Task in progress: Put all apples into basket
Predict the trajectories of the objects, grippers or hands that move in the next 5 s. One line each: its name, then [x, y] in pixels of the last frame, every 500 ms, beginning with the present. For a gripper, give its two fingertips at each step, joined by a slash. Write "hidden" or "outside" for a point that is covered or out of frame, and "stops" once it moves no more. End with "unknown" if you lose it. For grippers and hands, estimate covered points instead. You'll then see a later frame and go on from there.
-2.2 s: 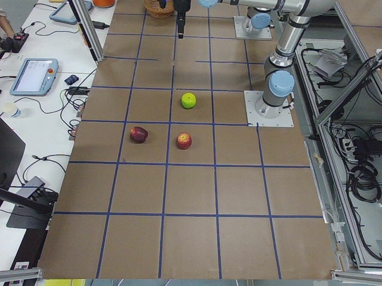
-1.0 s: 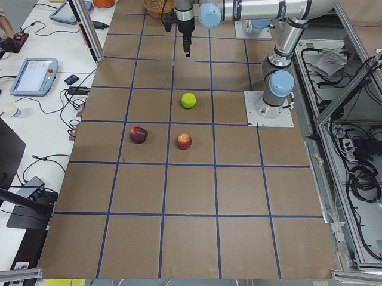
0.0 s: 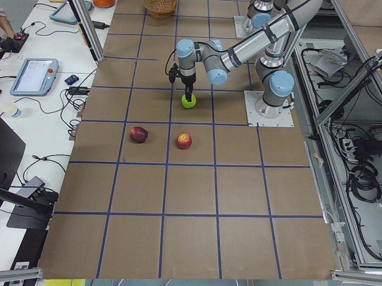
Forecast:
green apple: [189, 101] [184, 92] [179, 82] [176, 72] [176, 60] [176, 56] stops
robot's left gripper: [190, 101]/[191, 89] [190, 105]/[191, 94] [184, 100]/[184, 90] [178, 74]/[176, 64] [178, 60]/[176, 50] [177, 59]/[175, 49] [175, 64]/[173, 54] [172, 86]/[175, 75] [175, 115]/[179, 102] [180, 138]/[185, 125] [182, 143]/[187, 131]
robot's right gripper: outside outside outside outside outside outside [176, 1]/outside [172, 21]/[175, 13] [174, 45]/[176, 36] [175, 55]/[177, 46] [176, 58]/[178, 50]

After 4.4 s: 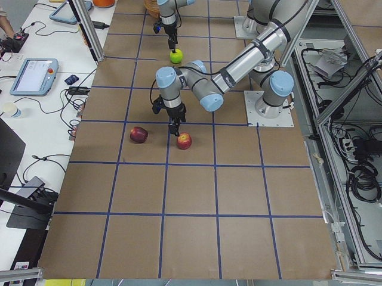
green apple: [176, 56] [175, 56] [175, 56] [174, 56] [161, 10] hidden hidden hidden hidden hidden hidden
red-yellow apple: [184, 141] [184, 141] [184, 141] [184, 141] [181, 131] [175, 104] [174, 86] [174, 71] [174, 58] stops
robot's left gripper: [178, 135]/[184, 122] [182, 143]/[187, 130] [181, 145]/[187, 132] [182, 149]/[187, 136] [181, 142]/[185, 131] [175, 110]/[176, 100] [174, 79]/[172, 70] [177, 63]/[174, 55] [177, 62]/[173, 52] [168, 64]/[164, 54] [159, 89]/[158, 77]
robot's right gripper: [175, 53]/[177, 45] [175, 57]/[177, 49] [176, 60]/[178, 52] [171, 55]/[174, 48] [159, 18]/[164, 12] outside outside stops

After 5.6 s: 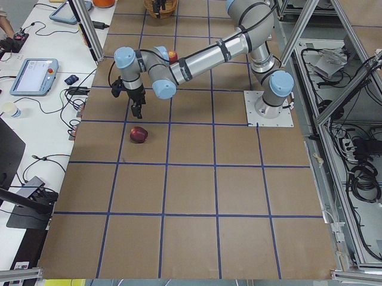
red-yellow apple: [172, 58] [172, 58] [172, 58] [172, 58] hidden hidden hidden hidden hidden [161, 4] hidden
dark red apple: [138, 135] [138, 135] [138, 136] [140, 130] [146, 106] [154, 89] [164, 75] [173, 62] [176, 57] stops
robot's left gripper: [139, 122]/[143, 109] [135, 139]/[141, 125] [134, 143]/[140, 129] [135, 138]/[141, 127] [144, 111]/[147, 100] [158, 81]/[157, 71] [173, 62]/[171, 54] [176, 59]/[174, 50] [175, 54]/[173, 45] [185, 52]/[186, 41] [188, 48]/[189, 37]
robot's right gripper: [160, 23]/[165, 15] [164, 46]/[170, 38] [168, 56]/[173, 47] [171, 62]/[176, 54] [171, 62]/[175, 55] [163, 39]/[167, 33] [160, 5]/outside outside [162, 2]/outside [162, 3]/outside [162, 0]/outside

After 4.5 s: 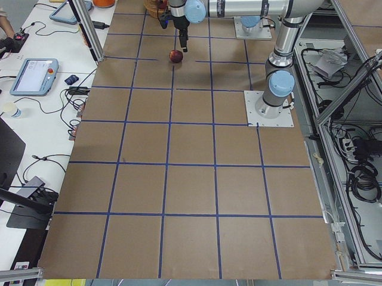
robot's right gripper: [162, 3]/outside [162, 0]/outside [160, 10]/[162, 3] [168, 34]/[167, 26] [173, 52]/[170, 43] [176, 58]/[173, 50] [176, 61]/[173, 53] [168, 49]/[167, 42] [160, 16]/[162, 10] [159, 0]/outside [154, 1]/outside

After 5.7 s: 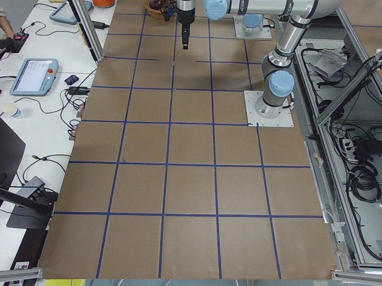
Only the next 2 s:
robot's right gripper: [158, 1]/outside outside [173, 1]/outside outside outside

